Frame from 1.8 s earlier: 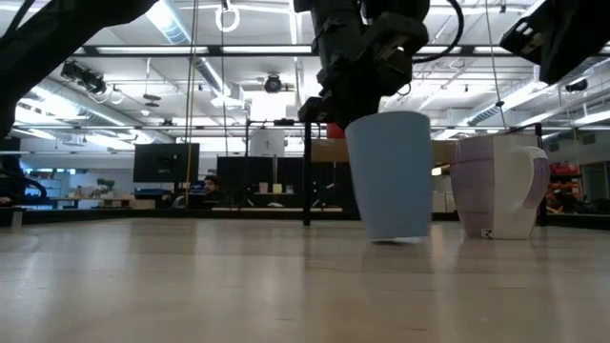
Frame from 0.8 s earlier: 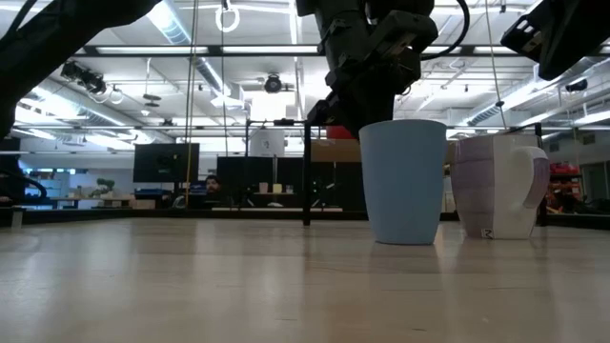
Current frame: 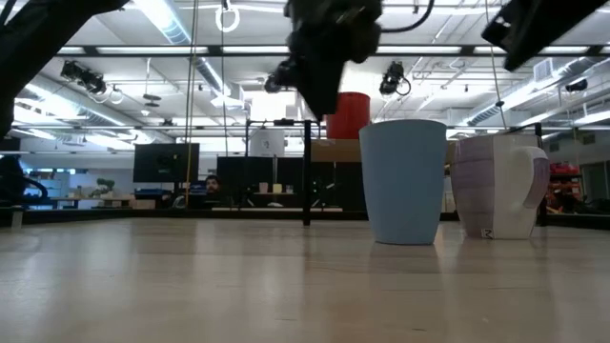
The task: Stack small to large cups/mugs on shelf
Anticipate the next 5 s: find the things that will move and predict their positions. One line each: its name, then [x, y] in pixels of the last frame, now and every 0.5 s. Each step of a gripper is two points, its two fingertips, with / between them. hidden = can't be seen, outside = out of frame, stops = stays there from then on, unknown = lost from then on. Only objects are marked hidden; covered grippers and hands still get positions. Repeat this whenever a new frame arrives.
light blue cup: [403, 181] [403, 181] [403, 181] [403, 181] [403, 181] [403, 181] [403, 181] [403, 181] [402, 180] [412, 180] [425, 163]
robot's left gripper: [322, 120]/[331, 113] [283, 124]/[289, 122] [279, 103]/[283, 102] [273, 113]/[274, 113] [247, 143]/[249, 144] [212, 157]/[213, 157] [187, 170]/[188, 170] [199, 173]/[200, 172] [202, 172]/[203, 172] [207, 171]/[207, 171] [208, 171]/[208, 171]
robot's right gripper: [515, 67]/[510, 71] [429, 25]/[427, 30] [426, 46]/[424, 50] [421, 47]/[416, 58] [395, 87]/[394, 97] [400, 111]/[399, 118] [411, 125]/[408, 132] [423, 112]/[417, 121] [414, 143]/[409, 149] [413, 153]/[410, 156] [414, 142]/[414, 142]

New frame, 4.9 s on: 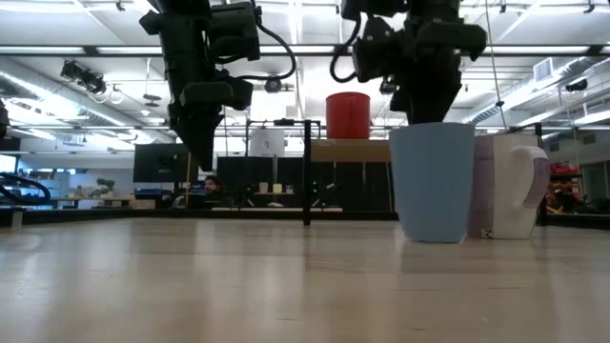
light blue cup: [432, 181] [397, 92] [399, 93] [400, 93] [408, 108] [411, 116] [407, 115] [403, 115] stops
robot's right gripper: [420, 153]/[420, 154] [398, 78]/[398, 78] [396, 64]/[396, 64] [409, 81]/[409, 81] [420, 100]/[420, 100] [419, 104]/[419, 104] [413, 103]/[413, 103] [410, 107]/[410, 107] [408, 108]/[409, 108] [407, 107]/[410, 109] [407, 87]/[412, 89]

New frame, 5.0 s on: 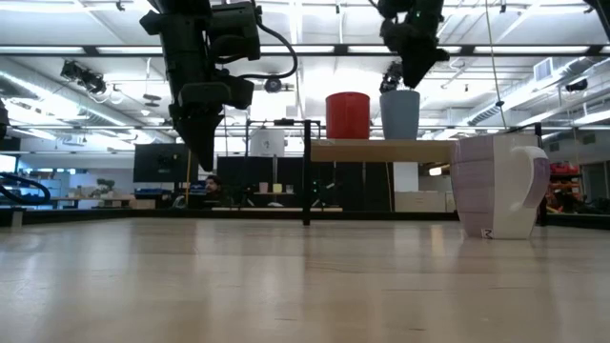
purple and white mug: [498, 186] [498, 186] [498, 186] [498, 186] [498, 186] [500, 185] [503, 183] [501, 126] [465, 85] [470, 102] [480, 112]
robot's right gripper: [407, 87]/[412, 89] [429, 26]/[435, 32] [524, 63]/[531, 69] [524, 128]/[530, 134] [500, 155]/[506, 159] [502, 159]/[505, 161] [503, 160]/[503, 160] [498, 109]/[498, 109] [471, 67]/[472, 67] [481, 85]/[482, 85] [488, 93]/[489, 93]

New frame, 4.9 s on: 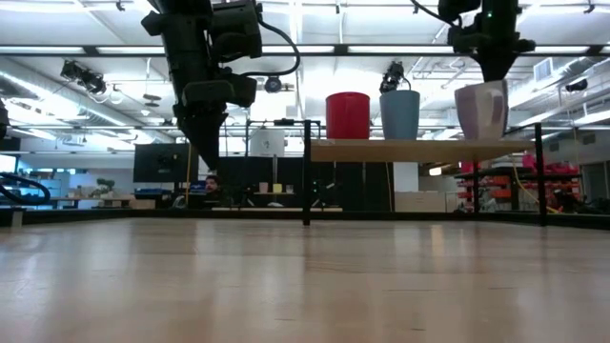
purple and white mug: [482, 111] [472, 114] [461, 117] [456, 116] stops
robot's left gripper: [215, 170]/[215, 170] [215, 170]/[215, 170] [214, 170]/[214, 170] [214, 170]/[215, 170] [214, 170]/[215, 170] [214, 170]/[215, 170] [215, 170]/[215, 170] [216, 169]/[217, 169] [224, 167]/[225, 167] [255, 31]/[255, 29] [199, 43]/[198, 42]
robot's right gripper: [491, 92]/[492, 92] [479, 100]/[480, 100] [468, 107]/[469, 107] [463, 105]/[464, 105] [461, 108]/[465, 108] [460, 95]/[464, 95] [458, 32]/[462, 34] outside outside outside outside

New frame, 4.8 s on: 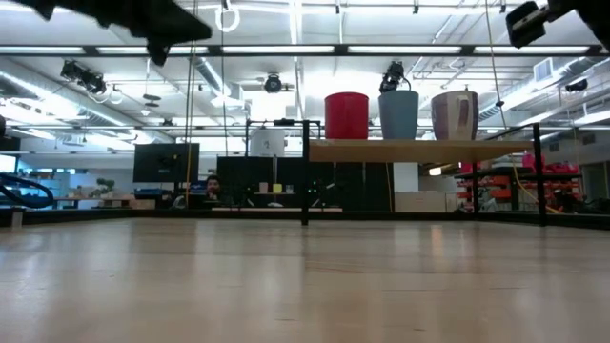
robot's left gripper: [217, 33]/[217, 30] [185, 51]/[184, 49] [173, 66]/[173, 65] [167, 76]/[166, 74] [164, 106]/[163, 104] stops
robot's right gripper: outside outside outside/[543, 5] [559, 19]/[543, 29] [563, 49]/[547, 58] stops

